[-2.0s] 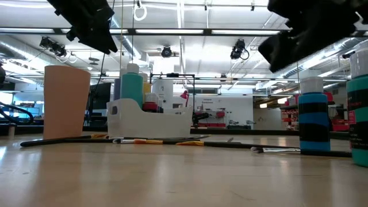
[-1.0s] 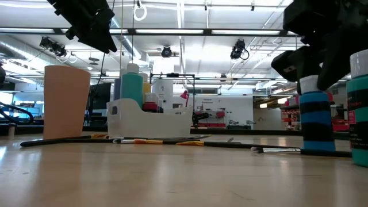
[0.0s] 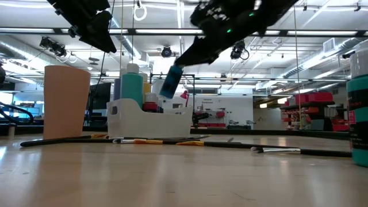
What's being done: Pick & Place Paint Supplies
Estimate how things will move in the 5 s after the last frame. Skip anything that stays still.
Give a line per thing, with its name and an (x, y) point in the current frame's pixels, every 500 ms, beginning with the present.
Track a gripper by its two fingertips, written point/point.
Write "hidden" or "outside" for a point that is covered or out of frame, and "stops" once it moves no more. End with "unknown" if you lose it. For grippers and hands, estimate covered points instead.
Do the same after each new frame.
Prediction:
blue paint bottle with black stripes: (173, 79) (167, 96) (167, 103) (160, 114) (156, 117) stops
robot's right gripper: (176, 64)/(177, 66) (169, 81)/(170, 83) (172, 87)/(173, 88) (163, 105)/(165, 105) (154, 99)/(157, 99) (159, 69)/(161, 71) (197, 29)/(194, 37) (267, 5)/(254, 19) (334, 35)/(307, 48) (365, 70)/(331, 79) (358, 82)/(327, 88)

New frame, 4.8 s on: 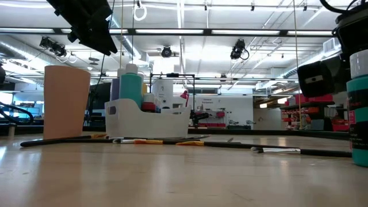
red paint bottle with black stripes: hidden hidden hidden (267, 56) (215, 49) (177, 81) (168, 103) (166, 113) (163, 115) stops
robot's left gripper: (110, 54)/(116, 52) (110, 54)/(116, 52) (110, 54)/(116, 52) (111, 53)/(117, 51) (118, 46)/(124, 45) (119, 46)/(123, 45) (118, 47)/(123, 46) (132, 52)/(134, 51) stops
robot's right gripper: outside/(335, 81) (341, 86)/(315, 92) (317, 95)/(305, 98) (265, 34)/(266, 39) (208, 27)/(211, 31) (160, 69)/(166, 71) (156, 96)/(161, 98) (157, 97)/(163, 100) (153, 83)/(158, 86) (159, 50)/(160, 56) (169, 29)/(168, 37)

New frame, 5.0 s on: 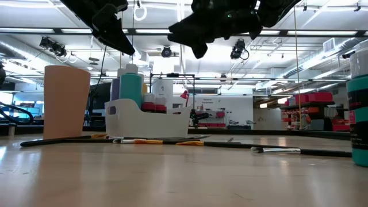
teal paint bottle with black stripes: (362, 109) (362, 109) (362, 109) (362, 109) (362, 109) (336, 90) (277, 68) (231, 82) (185, 97) (166, 106) (164, 111)
robot's left gripper: (132, 54)/(134, 52) (132, 54)/(134, 52) (132, 54)/(135, 52) (134, 52)/(137, 49) stops
robot's right gripper: (169, 29)/(168, 37) outside outside outside/(358, 9) outside/(343, 41) outside/(348, 70) (230, 23)/(220, 27) (171, 47)/(174, 50) (156, 79)/(161, 81) (156, 98)/(161, 99) (153, 98)/(158, 100)

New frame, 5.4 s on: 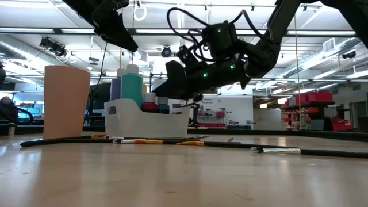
robot's left gripper: (136, 51)/(137, 48) (136, 51)/(137, 49) (136, 51)/(137, 48) (137, 49)/(139, 46) (137, 50)/(140, 45) (136, 51)/(141, 44) (136, 51)/(141, 44) (136, 51)/(141, 44) (136, 51)/(141, 44) (138, 49)/(143, 42) (139, 48)/(143, 41)
robot's right gripper: (151, 92)/(156, 94) (164, 53)/(165, 58) (214, 13)/(207, 23) outside outside outside outside outside outside outside outside

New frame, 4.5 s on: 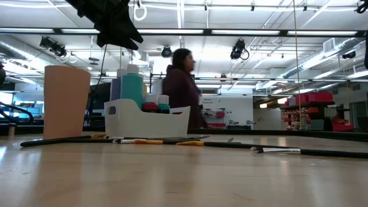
green paint bottle with black stripes: hidden hidden hidden hidden hidden hidden hidden hidden (260, 46) (223, 62) (177, 82)
robot's right gripper: outside outside outside outside outside outside outside outside (268, 18)/(266, 24) (202, 38)/(206, 42) (159, 68)/(164, 70)

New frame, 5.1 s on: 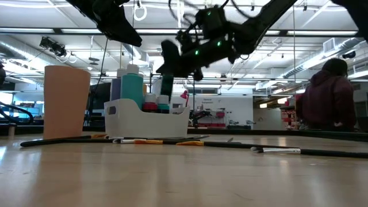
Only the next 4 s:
green paint bottle with black stripes: (167, 86) (164, 109) (164, 114) stops
robot's left gripper: (141, 45)/(141, 42) (140, 46)/(141, 42) (140, 46)/(141, 42) (140, 46)/(141, 43) (139, 47)/(140, 43) (142, 44)/(142, 38) (145, 38)/(145, 31) stops
robot's right gripper: (156, 72)/(160, 75) (150, 94)/(155, 96) (149, 95)/(156, 97) (150, 67)/(156, 73) (174, 39)/(176, 46) (208, 59)/(205, 67) (244, 70)/(235, 84) (264, 102)/(249, 111) (264, 151)/(251, 149)

